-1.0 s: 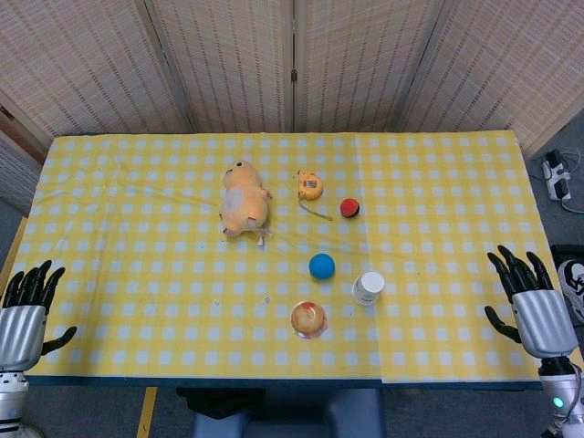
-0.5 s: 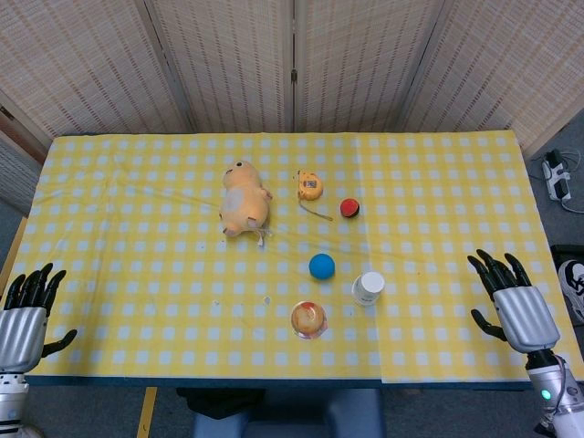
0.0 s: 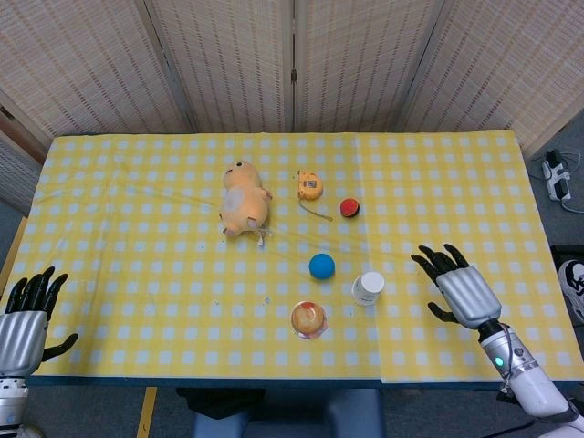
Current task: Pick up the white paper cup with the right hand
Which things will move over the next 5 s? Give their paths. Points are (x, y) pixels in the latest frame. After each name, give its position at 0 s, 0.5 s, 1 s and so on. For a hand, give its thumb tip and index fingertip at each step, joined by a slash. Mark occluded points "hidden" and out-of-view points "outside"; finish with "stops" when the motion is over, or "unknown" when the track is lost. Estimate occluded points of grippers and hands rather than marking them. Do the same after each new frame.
white paper cup: (369, 287) (369, 287) (369, 287) (369, 287) (369, 287) (367, 283) (370, 282) (368, 281) (369, 284) (367, 284) (387, 269)
left robot hand: (78, 335)/(67, 275) (78, 337)/(67, 277) (78, 339)/(68, 279) (76, 341)/(67, 281) (76, 341)/(67, 281) (76, 341)/(67, 282) (78, 343)/(69, 283) stops
right robot hand: (429, 304)/(412, 256) (394, 302)/(374, 265) (383, 299)/(364, 267) (379, 295)/(362, 267) (378, 294)/(363, 270) (377, 291)/(362, 266) (380, 291)/(366, 266) (379, 289)/(365, 265) (379, 291)/(365, 267) (378, 292)/(365, 267) (401, 280)/(388, 253)

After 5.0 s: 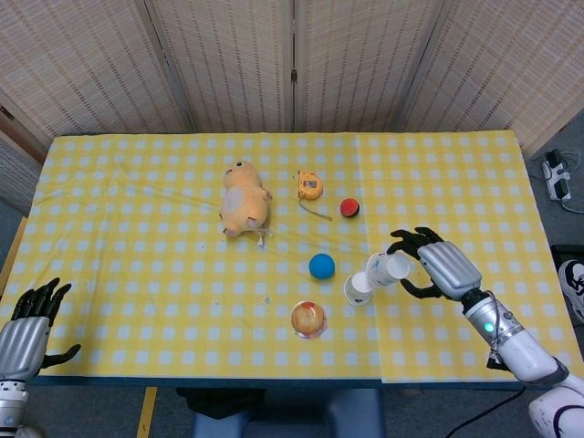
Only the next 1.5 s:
white paper cup: (387, 269) (403, 281) (392, 286) (388, 287)
right robot hand: (401, 280)/(388, 253) (415, 290)/(404, 265) (404, 293)/(391, 266) (401, 293)/(387, 264)

